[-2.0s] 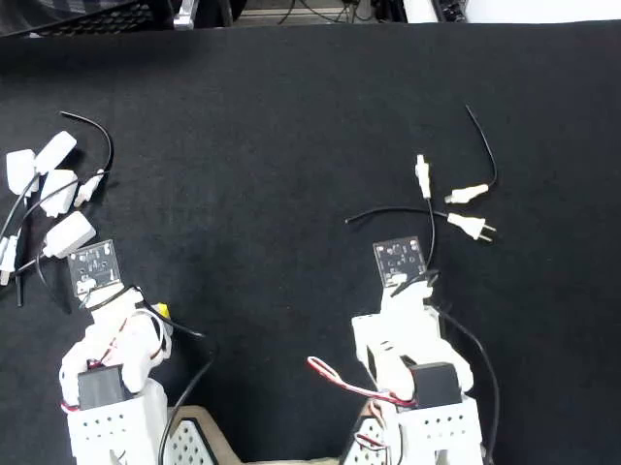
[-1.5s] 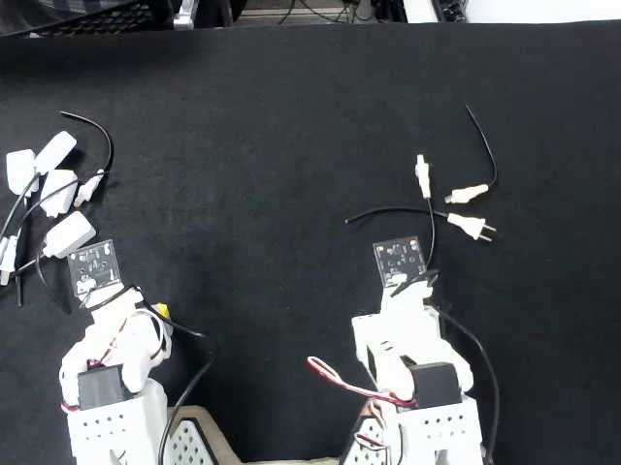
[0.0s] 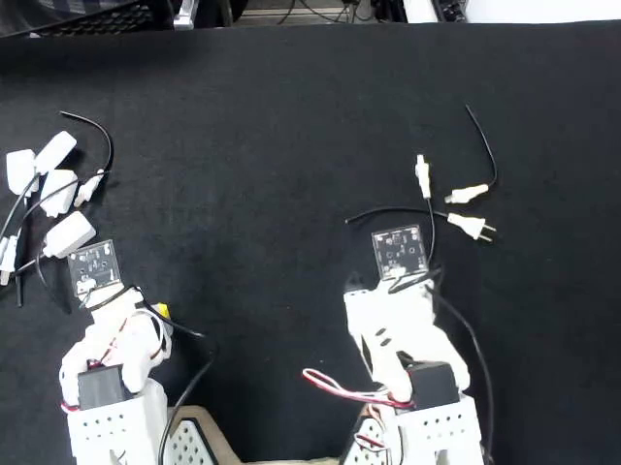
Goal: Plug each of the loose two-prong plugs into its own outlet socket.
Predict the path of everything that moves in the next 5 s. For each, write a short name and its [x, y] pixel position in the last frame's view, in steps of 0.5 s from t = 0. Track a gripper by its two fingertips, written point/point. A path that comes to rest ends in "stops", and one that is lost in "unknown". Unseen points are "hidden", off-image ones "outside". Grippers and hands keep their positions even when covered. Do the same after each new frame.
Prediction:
white outlet socket with black cord: [70, 234] [70, 234] [70, 234] [70, 234] [70, 234] [70, 234] [70, 234] [72, 234] [78, 233] [84, 232] [189, 246]
white outlet socket with black cord: [58, 192] [58, 192] [58, 192] [58, 192] [58, 192] [58, 192] [58, 192] [58, 192] hidden hidden [67, 209]
left gripper: [146, 310]/[161, 307] [146, 310]/[161, 307] [141, 310]/[156, 307] [40, 283]/[55, 276] [17, 271]/[39, 283] [21, 251]/[54, 272] [25, 227]/[58, 259] [55, 219]/[86, 248] [65, 219]/[91, 247] [75, 219]/[97, 245] [184, 233]/[204, 260]

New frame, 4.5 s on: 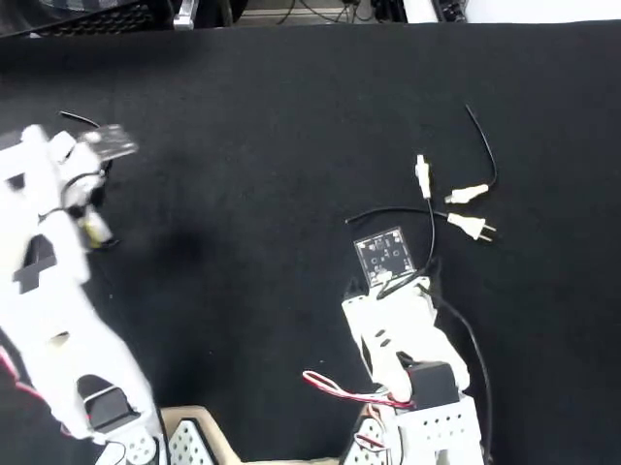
white outlet socket with black cord: [84, 232] [189, 246] [258, 247] [264, 240] stops
white outlet socket with black cord: hidden [67, 209] [93, 241] [93, 241] hidden [93, 241] hidden hidden hidden [93, 241] [93, 241]
left gripper: [75, 219]/[97, 245] [184, 233]/[204, 260] [258, 230]/[277, 255] [257, 221]/[290, 250] [202, 107]/[260, 136] [15, 121]/[56, 148] [89, 174]/[133, 189] [82, 187]/[121, 201] [126, 153]/[156, 163] [169, 118]/[192, 125] [181, 77]/[201, 80]

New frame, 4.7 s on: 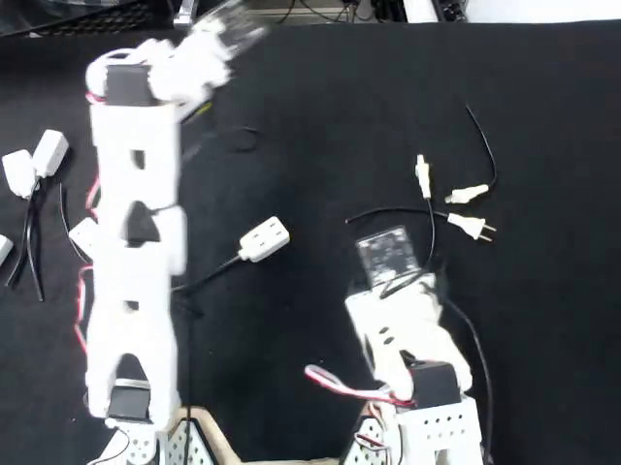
white two-prong plug with black cord: hidden hidden [161, 17] hidden hidden hidden hidden [195, 150] [219, 152] [232, 168] [232, 186]
left gripper: [186, 105]/[206, 110] [177, 58]/[198, 60] [169, 11]/[190, 10] [211, 17]/[228, 19] [203, 16]/[218, 17] [180, 42]/[194, 43] [157, 76]/[172, 78] [201, 147]/[213, 146] [226, 151]/[238, 148] [240, 167]/[253, 166] [240, 187]/[255, 186]
right gripper: [355, 277]/[442, 258] [354, 275]/[439, 252] [353, 274]/[436, 245] [352, 275]/[395, 259] [350, 275]/[368, 268] [342, 279]/[356, 272] [332, 283]/[344, 276] [332, 283]/[344, 276] [305, 263]/[316, 257] [291, 250]/[299, 245] [296, 240]/[303, 235]

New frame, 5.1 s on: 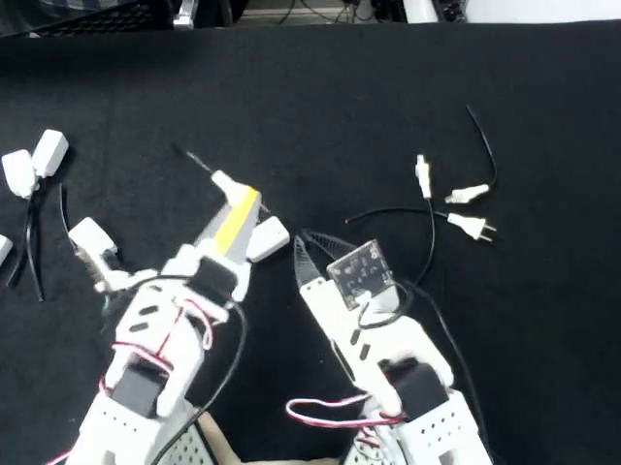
white two-prong plug with black cord: [232, 189] [230, 198] [223, 200] [188, 181] [153, 162] [163, 159] [200, 165] [213, 171] [227, 182] [229, 196] [236, 212]
left gripper: [241, 191]/[255, 190] [239, 199]/[252, 198] [232, 201]/[244, 199] [198, 180]/[211, 177] [165, 159]/[178, 155] [176, 158]/[189, 154] [213, 167]/[226, 164] [227, 172]/[239, 170] [242, 179]/[255, 177] [246, 182]/[260, 180] [252, 185]/[265, 186]
right gripper: [297, 236]/[304, 232] [294, 206]/[302, 202] [287, 179]/[296, 175] [261, 181]/[271, 174] [234, 182]/[246, 173] [224, 186]/[240, 164] [239, 202]/[251, 179] [249, 209]/[261, 184] [261, 206]/[272, 185] [264, 190]/[275, 175] [285, 175]/[297, 160]

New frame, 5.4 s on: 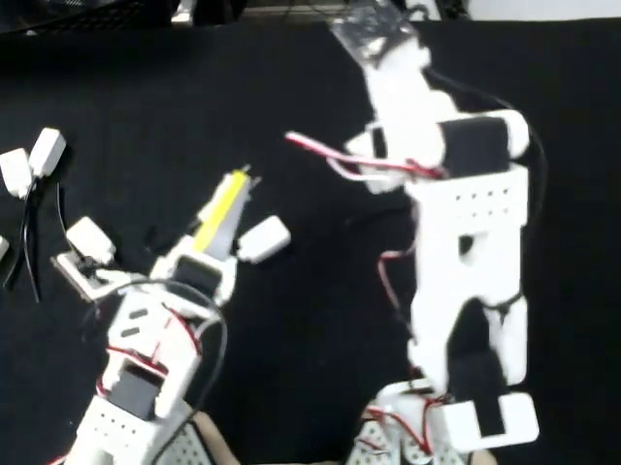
white two-prong plug with black cord: [218, 199] [212, 217] [226, 248] hidden hidden hidden hidden hidden hidden hidden hidden
left gripper: [230, 175]/[244, 173] [222, 199]/[236, 198] [237, 235]/[249, 237] [246, 229]/[260, 231] [250, 222]/[263, 227] [253, 216]/[267, 223] [253, 218]/[267, 227] [251, 224]/[265, 232] [250, 224]/[264, 233] [251, 224]/[264, 233] [244, 224]/[257, 233]
right gripper: [343, 148]/[357, 136] [382, 234]/[401, 226] [376, 260]/[398, 254] stops

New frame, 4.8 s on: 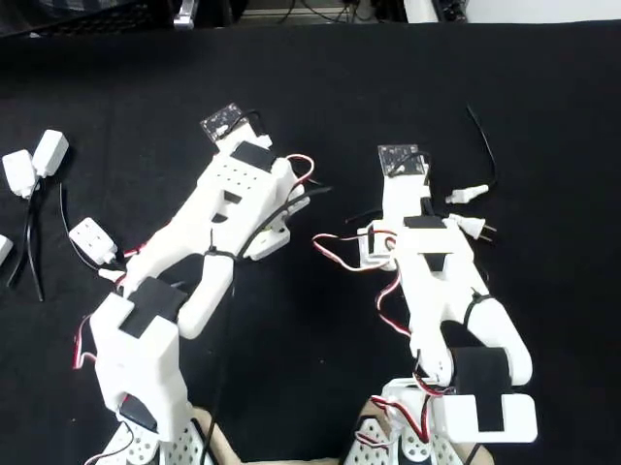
white outlet socket with black cord: [265, 238] [264, 239] [264, 239] [264, 240] [264, 241] [246, 241] [215, 223] [199, 202] [183, 200] [175, 205] [178, 210]
white outlet socket with black cord: [93, 241] [93, 241] [93, 241] [93, 241] [93, 241] [93, 241] [93, 239] [92, 231] stops
left gripper: [251, 225]/[265, 233] [232, 223]/[245, 232] [246, 215]/[260, 224] [247, 220]/[261, 229] [247, 225]/[261, 233] [230, 225]/[243, 233] [198, 206]/[212, 215] [180, 188]/[195, 195] [164, 186]/[180, 193] [156, 191]/[172, 198] [158, 198]/[173, 203]

